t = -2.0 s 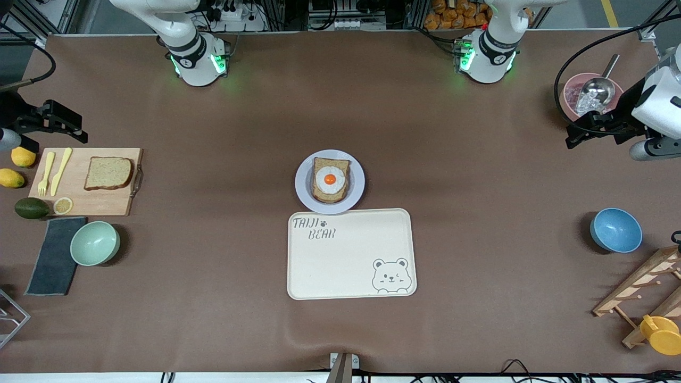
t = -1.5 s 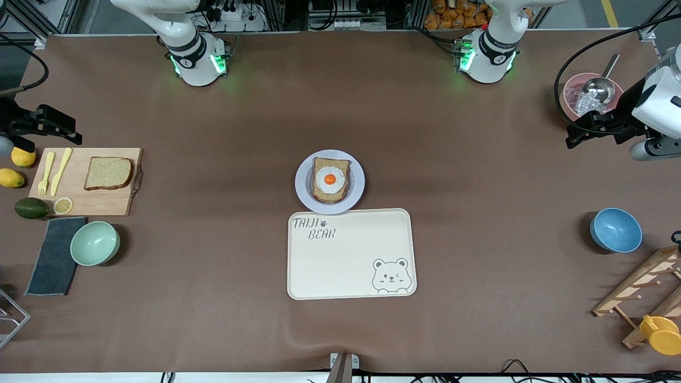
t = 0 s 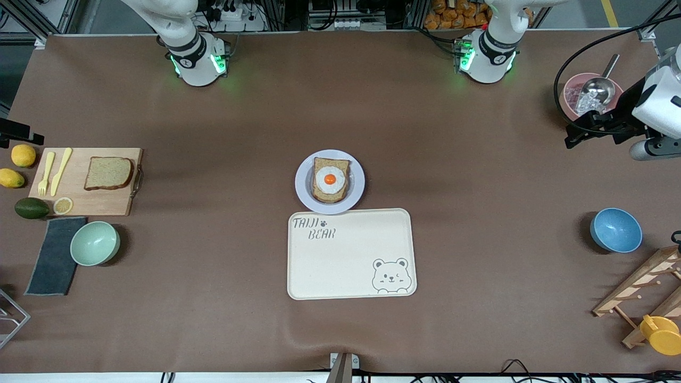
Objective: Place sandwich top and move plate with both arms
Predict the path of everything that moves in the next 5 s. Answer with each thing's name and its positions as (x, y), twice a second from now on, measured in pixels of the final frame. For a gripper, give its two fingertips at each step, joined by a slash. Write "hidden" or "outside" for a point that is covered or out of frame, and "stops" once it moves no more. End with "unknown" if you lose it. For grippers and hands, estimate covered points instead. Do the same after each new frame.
robot's right gripper: (10, 145)/(42, 141) (13, 155)/(40, 152) (27, 163)/(50, 161) (36, 167)/(57, 165) (51, 170)/(69, 167) (61, 174)/(78, 170) (70, 172)/(84, 169) (81, 174)/(92, 172) (88, 175)/(97, 173) stops

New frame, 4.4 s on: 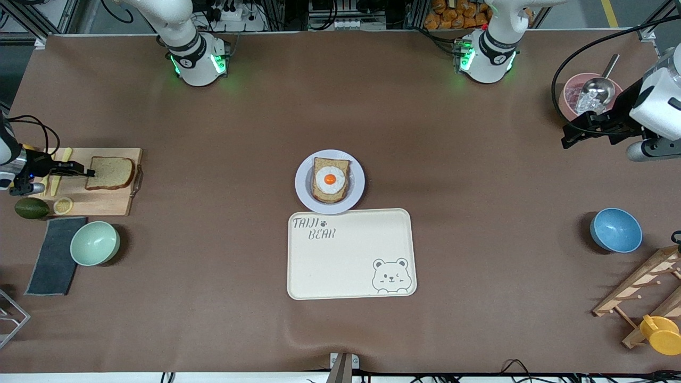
plain bread slice: (110, 172) (110, 173) (107, 175) (108, 178) (120, 181) (144, 187) (173, 189) (205, 189) (237, 189) (270, 191) (293, 188)
robot's right gripper: (92, 174)/(93, 174) (92, 174)/(93, 174) (86, 175)/(87, 175) (84, 177)/(84, 176) (96, 181)/(97, 180) (121, 188)/(121, 188) (152, 192)/(152, 191) (182, 190)/(182, 189) (217, 191)/(218, 191) (246, 192)/(247, 191) (279, 185)/(280, 185)

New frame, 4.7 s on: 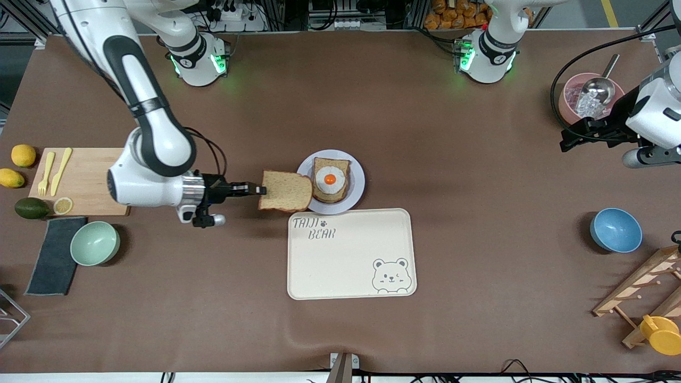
plain bread slice: (285, 191) (300, 185) (315, 179) (324, 176) (326, 175) stops
robot's left gripper: (564, 148)/(606, 144) (563, 149)/(605, 145) (563, 150)/(605, 145) (563, 150)/(605, 146) (563, 150)/(604, 146) (562, 150)/(604, 146) (562, 150)/(604, 146) (561, 150)/(604, 146) (561, 150)/(603, 147) (557, 151)/(598, 147) (533, 162)/(570, 161)
robot's right gripper: (265, 190)/(266, 190) (281, 183)/(282, 183) (296, 178)/(297, 178) (302, 174)/(303, 174) (310, 173)/(311, 173) (309, 173)/(312, 173) (304, 174)/(315, 172) (304, 177)/(315, 176) (299, 182)/(310, 182) (270, 185)/(282, 185) (232, 190)/(244, 189)

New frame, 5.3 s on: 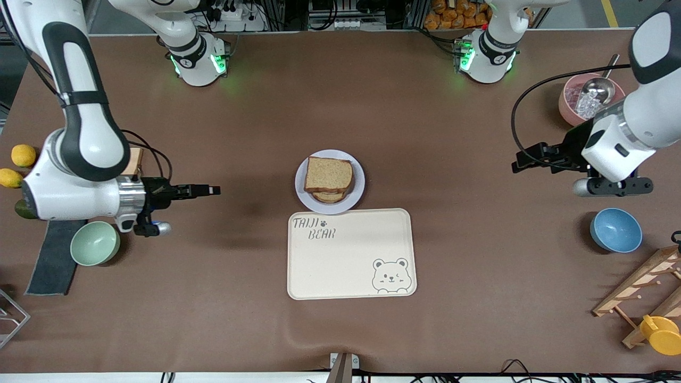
robot's left gripper: (514, 169)/(549, 170) (490, 178)/(521, 181) (473, 183)/(497, 190) (444, 184)/(458, 192) (405, 177)/(416, 184) (385, 176)/(392, 181) (374, 178)/(380, 182) (365, 181)/(370, 185) (360, 181)/(365, 185) (358, 183)/(362, 187) (354, 183)/(357, 186)
robot's right gripper: (206, 191)/(219, 190) (133, 190)/(161, 184) (86, 169)/(120, 162) (47, 139)/(87, 131) (42, 131)/(84, 125) (45, 135)/(89, 129) (46, 134)/(90, 129) (46, 135)/(90, 130) stops

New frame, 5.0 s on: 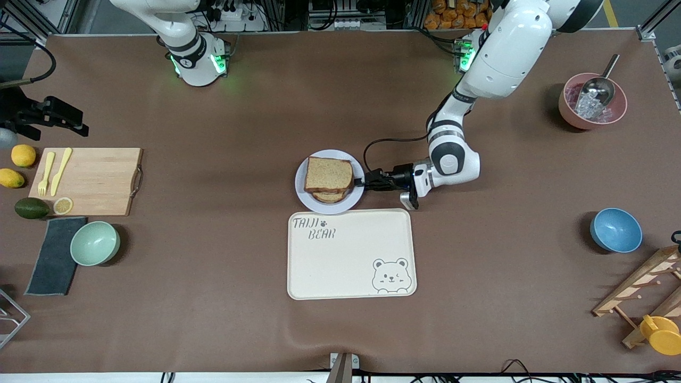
plain bread slice: (329, 174) (328, 175) (324, 177) (322, 178) (322, 181) (327, 188) (339, 205) (349, 223) (357, 240) (360, 246) (361, 247)
round pale lavender plate: (330, 182) (329, 182) (327, 184) (325, 186) (324, 188) (328, 197) (341, 212) (351, 230) (360, 246) (364, 251) (364, 251)
bread slice with fried egg: (330, 180) (329, 181) (327, 182) (325, 184) (325, 186) (329, 195) (341, 211) (351, 229) (360, 246) (364, 250) (364, 250)
robot's left gripper: (354, 183)/(358, 186) (355, 185)/(355, 186) (353, 186)/(354, 186) (351, 187)/(351, 187) (350, 188)/(351, 189) (356, 196)/(356, 196) (369, 208)/(369, 209) (383, 226)/(383, 227) (392, 244)/(392, 244) (393, 246)/(393, 246) (396, 249)/(396, 249)

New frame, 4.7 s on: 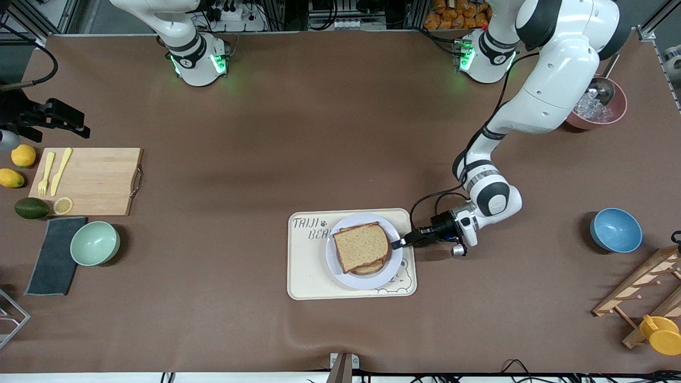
robot's left gripper: (393, 247)/(393, 247) (397, 249)/(397, 249) (392, 246)/(393, 247) (396, 247)/(400, 250) (398, 247)/(403, 250) (402, 250)/(407, 251) (405, 251)/(411, 253) (413, 249)/(423, 250) (429, 245)/(448, 246) (449, 237)/(475, 240) (488, 225)/(520, 229)

